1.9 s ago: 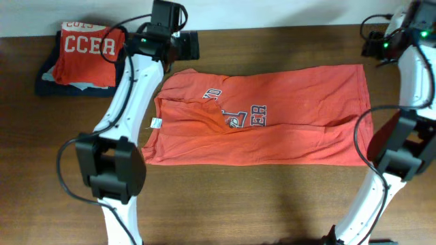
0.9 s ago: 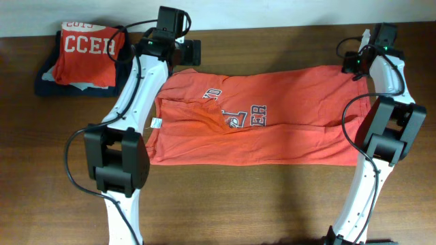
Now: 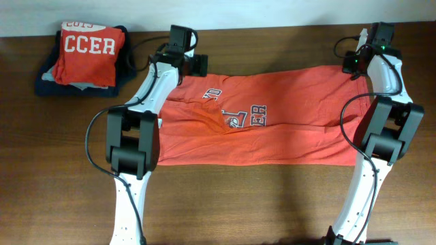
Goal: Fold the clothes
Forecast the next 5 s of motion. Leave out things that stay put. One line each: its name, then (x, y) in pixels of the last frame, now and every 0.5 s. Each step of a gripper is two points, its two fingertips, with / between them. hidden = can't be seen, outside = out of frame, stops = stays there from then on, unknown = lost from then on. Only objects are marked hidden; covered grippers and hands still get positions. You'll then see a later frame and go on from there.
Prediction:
red printed T-shirt: (263, 118) (263, 118) (263, 118) (263, 118) (263, 119) (262, 124) (260, 129) (258, 132) (257, 136) (258, 139) (258, 140)
robot's left gripper: (178, 62)/(203, 64) (185, 69)/(197, 71) (190, 69)/(190, 69) (187, 64)/(187, 64) (183, 75)/(183, 75) (175, 81)/(175, 81) (163, 91)/(163, 91) (165, 97)/(165, 97) (164, 110)/(164, 110) (166, 123)/(166, 123) (165, 128)/(165, 128)
robot's right gripper: (345, 66)/(358, 68) (345, 66)/(358, 68) (350, 66)/(351, 66) (354, 68)/(354, 68) (358, 76)/(358, 76) (359, 94)/(360, 94) (360, 98)/(360, 98) (355, 125)/(355, 125) (376, 144)/(377, 145) (374, 147)/(374, 147) (369, 154)/(369, 154)

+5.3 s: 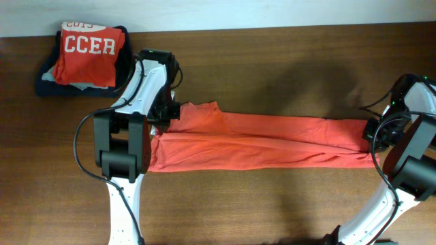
robot's left gripper: (164, 134)/(164, 134) (164, 137)/(165, 137) (159, 133)/(168, 133) (156, 116)/(174, 115) (161, 127)/(174, 125) (162, 135)/(174, 133) (164, 135)/(169, 134) (163, 145)/(163, 145) (158, 153)/(158, 153) (144, 164)/(157, 164) (172, 107)/(185, 104)
robot's right gripper: (369, 154)/(369, 154) (364, 160)/(366, 161) (362, 138)/(385, 150) (344, 118)/(370, 127) stops

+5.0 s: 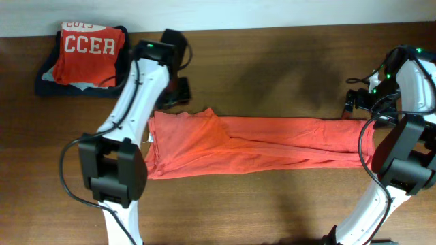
robot's left gripper: (172, 107)/(185, 104) (220, 109)/(242, 110) (235, 117)/(266, 114) (228, 146)/(245, 135) (221, 141)/(234, 131) (219, 137)/(226, 132) (221, 133)/(221, 133) (224, 128)/(230, 124) (221, 129)/(228, 126) (223, 134)/(223, 134) (235, 143)/(235, 143)

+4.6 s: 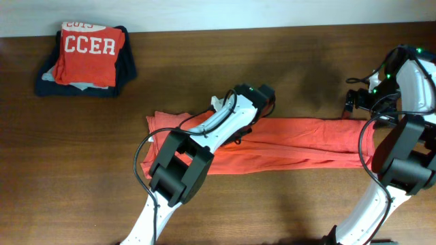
robot's left gripper: (222, 137)/(222, 137) (239, 146)/(239, 146) (223, 155)/(251, 148) (208, 136)/(235, 122) (191, 131)/(217, 117) (143, 125)/(166, 107) (130, 125)/(152, 106) (128, 120)/(151, 102) (148, 99)/(170, 98) (153, 117)/(182, 117) (134, 106)/(169, 106)

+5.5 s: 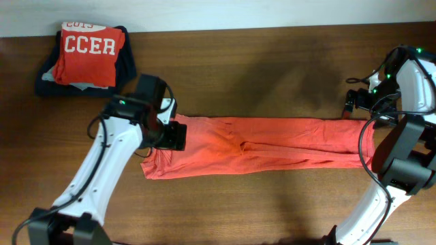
robot's left gripper: (155, 142)/(183, 143) (162, 152)/(184, 152) (167, 157)/(183, 157) (167, 157)/(185, 157) (175, 163)/(175, 163) (163, 165)/(163, 165) (145, 168)/(172, 168) (151, 114)/(183, 112) (154, 86)/(186, 84) (144, 85)/(176, 81) (111, 91)/(144, 82)

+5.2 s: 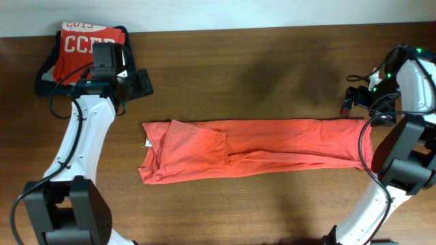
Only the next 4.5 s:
red printed T-shirt: (253, 148) (253, 148) (253, 148) (253, 148) (253, 148) (253, 148) (264, 146) (275, 144) (286, 142) (291, 139)
robot's right gripper: (340, 113)/(370, 125) (347, 114)/(375, 126) (367, 114)/(391, 124) (356, 130)/(373, 137) (358, 133)/(363, 135) (349, 128)/(362, 135) (355, 134)/(355, 135) (366, 133)/(367, 133) (397, 116)/(397, 116) (377, 95)/(378, 95)

